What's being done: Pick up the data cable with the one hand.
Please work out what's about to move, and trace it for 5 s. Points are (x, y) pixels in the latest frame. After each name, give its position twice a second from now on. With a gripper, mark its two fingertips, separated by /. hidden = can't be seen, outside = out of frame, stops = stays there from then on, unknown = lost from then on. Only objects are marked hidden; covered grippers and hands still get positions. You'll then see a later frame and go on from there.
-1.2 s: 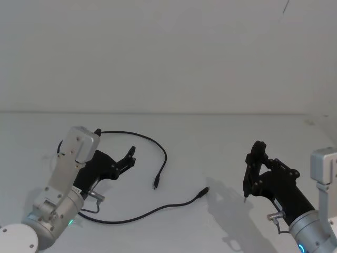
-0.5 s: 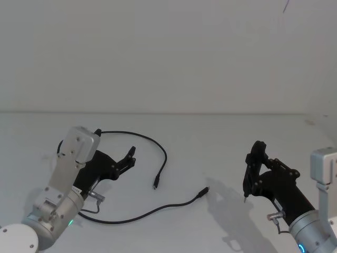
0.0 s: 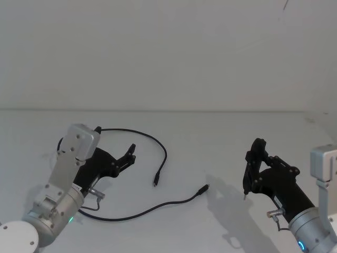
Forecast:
robot's left gripper: (101, 129)/(134, 147) (109, 129)/(141, 150) (123, 137)/(150, 161) (135, 153)/(157, 180) (142, 166)/(161, 193) (145, 176)/(163, 202) (149, 184)/(166, 210) (155, 188)/(172, 214) (161, 194)/(171, 210) (164, 200)/(166, 204) (165, 200)/(166, 202)

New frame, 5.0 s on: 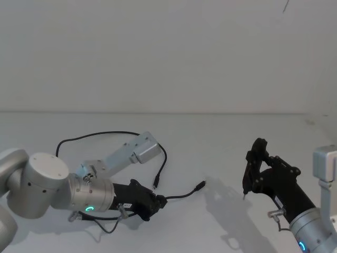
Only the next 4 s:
black test pen: (253, 166) (251, 152) (249, 139) (246, 132) (240, 135) (234, 138) (230, 139) stops
robot's left gripper: (165, 200)/(166, 202) (163, 194)/(164, 196) (155, 192)/(156, 194) (153, 191)/(153, 194) stops
robot's right gripper: (251, 151)/(261, 149) (253, 129)/(263, 127) (253, 115)/(262, 114) (247, 116)/(256, 116) (239, 117)/(248, 117) (234, 121)/(243, 122) (232, 122)/(241, 122) (229, 123)/(238, 123) (228, 123)/(237, 123)

